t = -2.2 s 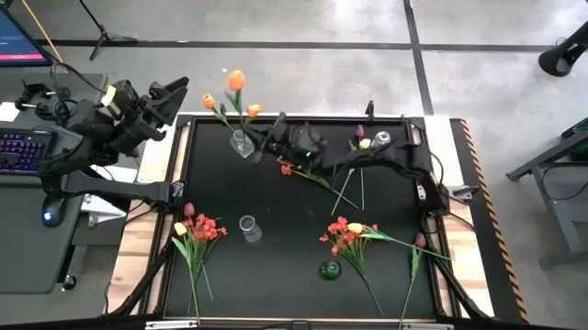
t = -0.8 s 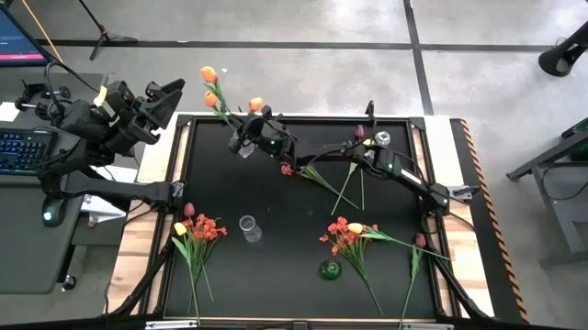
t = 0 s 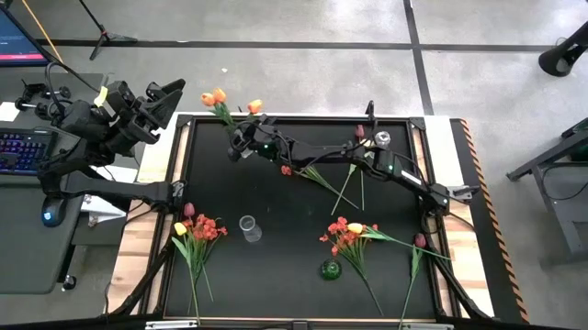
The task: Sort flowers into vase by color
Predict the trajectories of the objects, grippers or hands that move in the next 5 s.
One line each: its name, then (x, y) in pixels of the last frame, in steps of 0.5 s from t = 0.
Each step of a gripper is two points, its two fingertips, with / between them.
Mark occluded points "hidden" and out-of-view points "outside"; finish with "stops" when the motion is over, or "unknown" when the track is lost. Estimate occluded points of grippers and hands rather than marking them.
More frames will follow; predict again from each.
red flower bunch: (310, 172) (310, 172) (310, 172) (310, 172) (310, 172) (310, 172) (310, 172) (310, 172) (306, 160) (300, 146) (310, 124)
left gripper: (184, 80)/(182, 92) (185, 81)/(183, 92) (187, 82)/(185, 93) (187, 82)/(186, 93) (188, 82)/(186, 94) (187, 82)/(187, 94) (188, 82)/(188, 93) (189, 82)/(189, 93) (190, 82)/(191, 94) stops
right gripper: (229, 129)/(232, 124) (230, 139)/(242, 123) (255, 161)/(266, 142) (279, 172)/(294, 153) (309, 181)/(325, 164) (324, 187)/(339, 172) (322, 188)/(333, 174) (323, 185)/(327, 180) (319, 172)/(323, 168) (312, 161)/(316, 157) (319, 150)/(322, 146)

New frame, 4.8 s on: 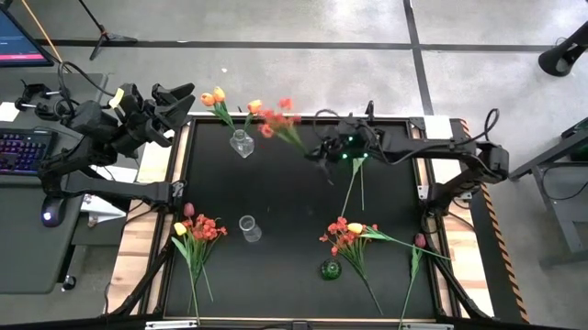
red flower bunch: (291, 135) (348, 102) (378, 89) (401, 82) (395, 100) (390, 118) stops
left gripper: (194, 84)/(195, 96) (194, 84)/(195, 96) (202, 86)/(203, 98) (208, 87)/(210, 99) (208, 87)/(210, 99) (208, 87)/(210, 99) (208, 87)/(211, 99) (209, 87)/(211, 99) (215, 95)/(215, 107) (218, 103)/(216, 117) (219, 103)/(217, 117)
right gripper: (305, 157)/(308, 153) (348, 138)/(350, 133) (371, 120)/(373, 116) (388, 109)/(391, 104) (385, 122)/(389, 116) (382, 136)/(387, 128) (384, 146)/(396, 127) (387, 156)/(405, 125) (368, 218)/(381, 191) (350, 250)/(368, 226) (346, 258)/(362, 244)

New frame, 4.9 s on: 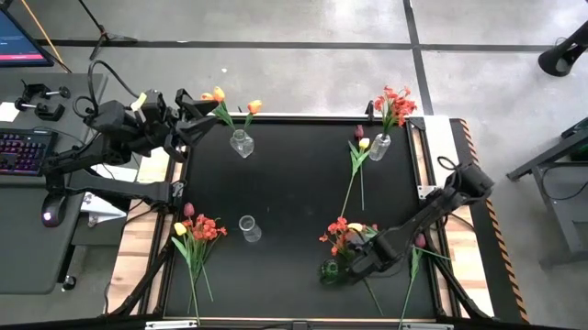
red flower bunch: (352, 255) (352, 255) (349, 244) (377, 172) (391, 141) (400, 125) (409, 110) (403, 109) (390, 109) (383, 113) (383, 116)
left gripper: (219, 103)/(217, 117) (220, 103)/(219, 117) (220, 100)/(219, 116) (220, 99)/(220, 115) (228, 94)/(230, 109) (239, 87)/(244, 102) (250, 80)/(257, 96) (247, 70)/(255, 86) (244, 65)/(253, 82) (243, 64)/(253, 81) (237, 62)/(247, 78)
right gripper: (345, 258)/(364, 241) (351, 258)/(356, 254) (358, 247)/(363, 243) (376, 190)/(381, 186) (384, 165)/(389, 161) (389, 151)/(394, 147) (394, 137)/(398, 133) (391, 135)/(394, 131) (384, 136)/(387, 132) (378, 136)/(383, 130) (372, 147)/(388, 130)

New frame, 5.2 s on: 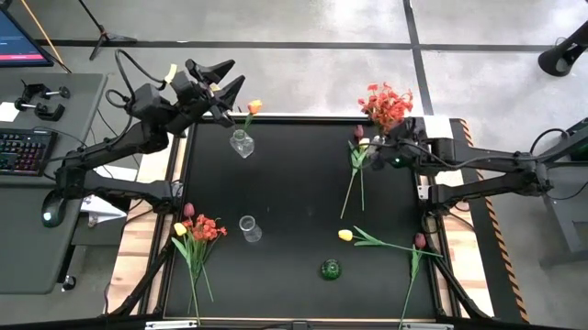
left gripper: (234, 60)/(244, 76) (240, 66)/(249, 82) (237, 64)/(248, 79) (237, 64)/(248, 78) (236, 63)/(247, 78) (236, 63)/(247, 78) (236, 63)/(247, 78) (239, 80)/(247, 95) (243, 102)/(247, 117) (246, 123)/(246, 139) (223, 130)/(260, 147)
right gripper: (368, 153)/(391, 131) (367, 169)/(397, 147) (365, 165)/(388, 143) (366, 159)/(390, 140) (367, 152)/(392, 137) (370, 152)/(391, 139) (372, 154)/(389, 142) (372, 157)/(389, 144) (373, 161)/(390, 145) (373, 165)/(390, 147) (371, 187)/(390, 164)

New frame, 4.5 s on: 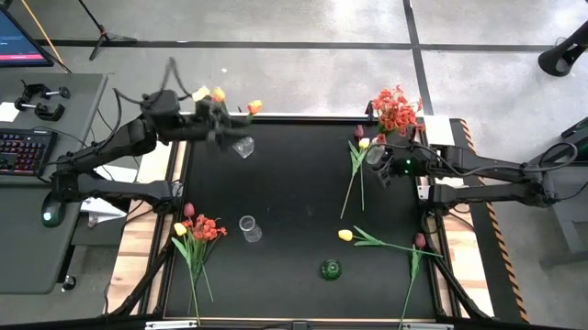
left gripper: (246, 123)/(246, 139) (223, 130)/(260, 147) (200, 184)/(250, 193) (186, 258)/(219, 254) (187, 258)/(211, 253) (190, 261)/(209, 257) (192, 262)/(205, 258) (194, 261)/(202, 259) stops
right gripper: (373, 165)/(390, 147) (371, 187)/(390, 164) (372, 204)/(397, 172) (371, 210)/(405, 172) (364, 212)/(399, 180) (359, 216)/(391, 186) stops

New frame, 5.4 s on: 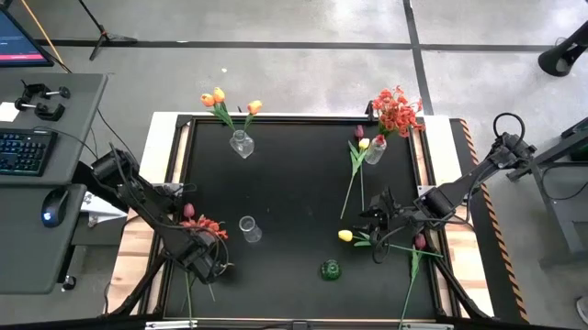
red flower bunch: (200, 253) (203, 248) (208, 240) (216, 199) (231, 155) (300, 126) (329, 112) (349, 104) (355, 105) (361, 106) (362, 109)
left gripper: (195, 262)/(199, 260) (197, 258)/(202, 256) (201, 251)/(206, 249) (215, 217)/(220, 215) (246, 172)/(249, 177) (312, 144)/(315, 148) (340, 129)/(343, 134) (359, 120)/(362, 125) (364, 121)/(367, 126) (369, 122)/(371, 127) (371, 123)/(372, 128)
right gripper: (356, 216)/(388, 187) (356, 216)/(388, 187) (356, 216)/(388, 187) (356, 216)/(388, 187) (364, 187)/(397, 167) (381, 149)/(388, 134) (382, 145)/(391, 131) (383, 141)/(393, 128) (383, 136)/(393, 123) (383, 131)/(393, 119) (383, 129)/(393, 117)

